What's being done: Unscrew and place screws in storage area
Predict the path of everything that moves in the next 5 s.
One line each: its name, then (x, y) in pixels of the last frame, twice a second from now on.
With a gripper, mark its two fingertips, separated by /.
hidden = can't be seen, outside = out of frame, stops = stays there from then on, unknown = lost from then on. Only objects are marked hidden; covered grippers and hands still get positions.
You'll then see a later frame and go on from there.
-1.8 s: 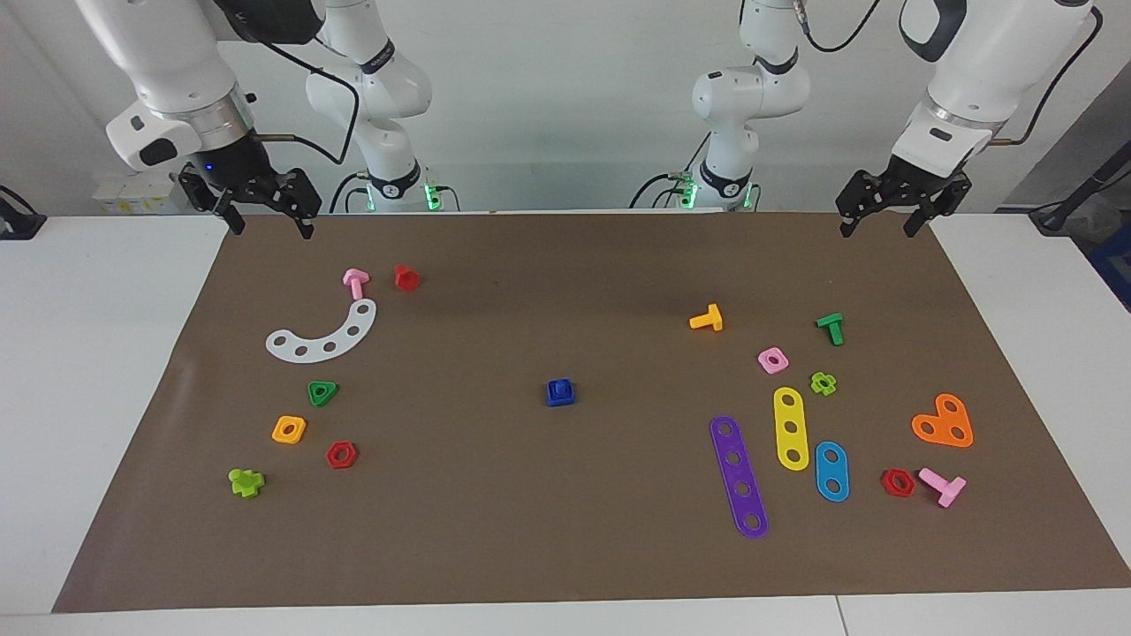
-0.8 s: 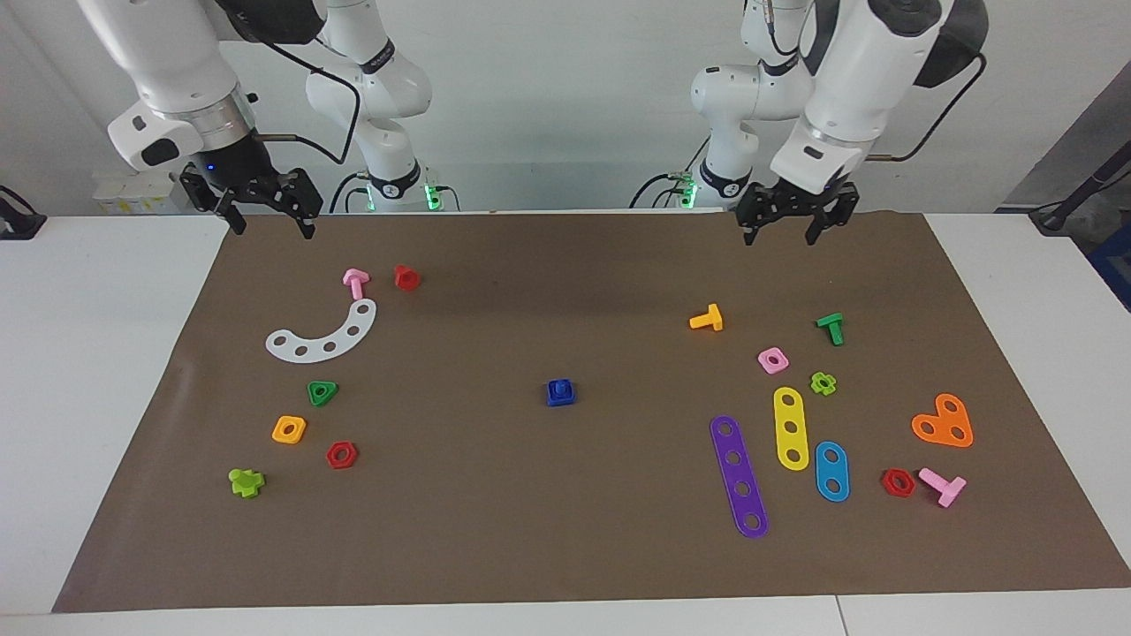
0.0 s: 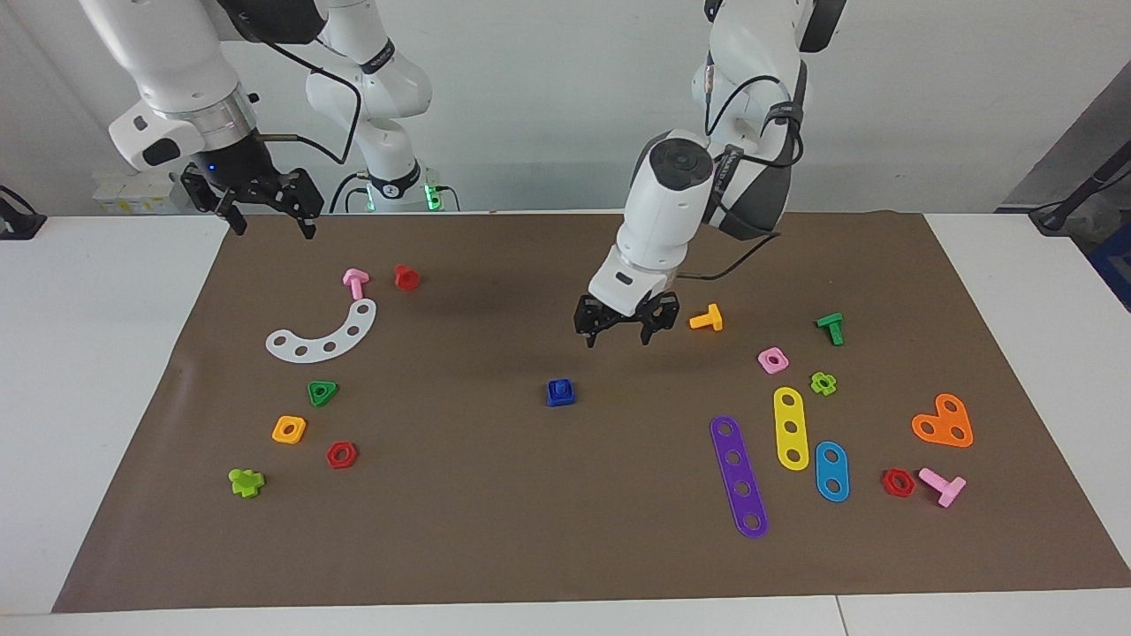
blue square nut: (560, 390) (560, 390) (560, 390) (560, 390) (560, 390) (560, 390) (560, 390) (560, 390) (560, 386) (589, 393) (684, 404)
robot's left gripper: (594, 341)/(644, 338) (547, 380)/(594, 378) (545, 384)/(589, 384) (540, 383)/(581, 383) (544, 385)/(582, 385) (546, 385)/(581, 385) (549, 386)/(578, 386) (551, 386)/(575, 386) (552, 382)/(576, 381) (571, 384)/(597, 381) (673, 402)/(698, 400)

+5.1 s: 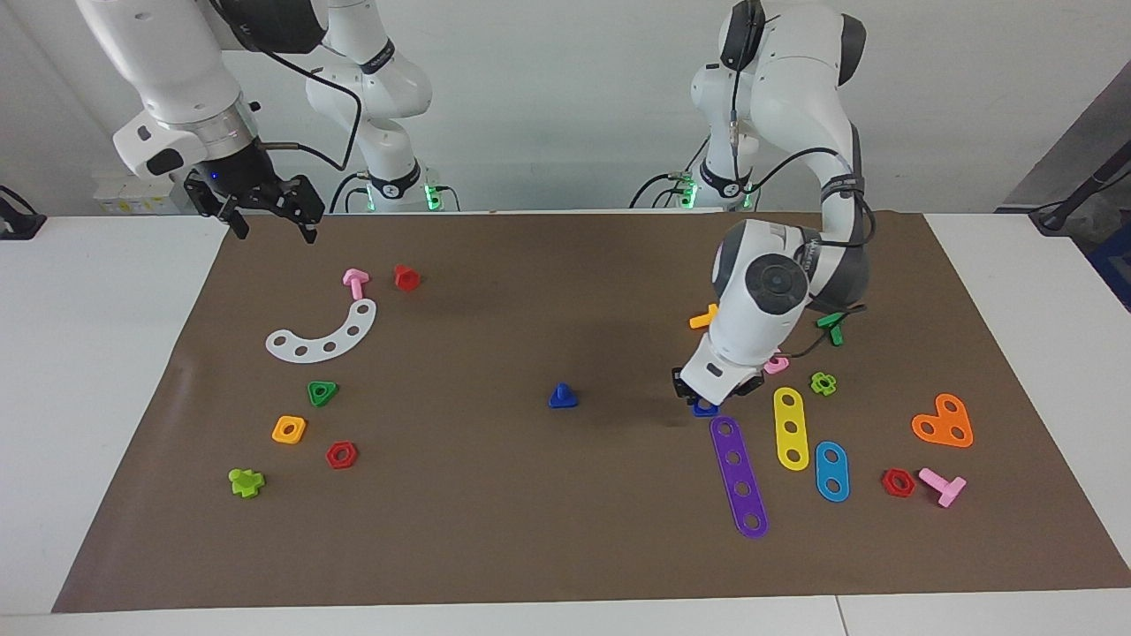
blue square nut: (705, 406) (737, 385) stops
robot's left gripper: (692, 397)/(718, 396) (730, 376)/(754, 378) (745, 372)/(797, 377) (823, 323)/(882, 322) (843, 271)/(907, 270) (842, 272)/(905, 271) (847, 272)/(909, 271) (846, 273)/(908, 272) (848, 274)/(910, 272) stops
robot's right gripper: (245, 233)/(308, 238) (245, 235)/(308, 239) (245, 235)/(308, 239) (245, 235)/(308, 239) (245, 235)/(309, 239) (245, 235)/(309, 239) (245, 235)/(309, 239) (245, 235)/(309, 239) (245, 235)/(308, 239) (242, 235)/(305, 239) (269, 265)/(334, 265)

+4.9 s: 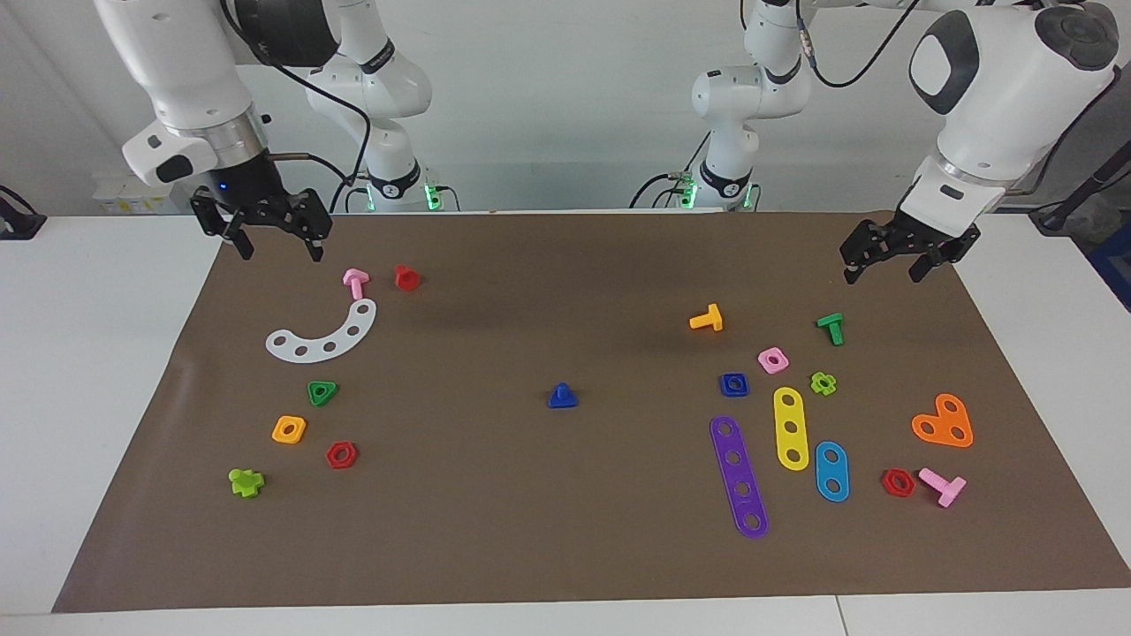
blue triangular-head screw: (562, 397) (562, 397) (562, 397) (562, 397) (562, 397) (562, 397) (561, 399) (455, 395) (371, 391) (357, 391) (361, 393)
robot's right gripper: (249, 253)/(314, 255) (406, 302)/(466, 303) (529, 377)/(582, 379) (541, 402)/(587, 405) (548, 401)/(575, 403) (554, 401)/(573, 402) (556, 402)/(566, 403) (464, 401)/(475, 401) (344, 392)/(355, 391) (352, 392)/(362, 392) (308, 389)/(356, 388)

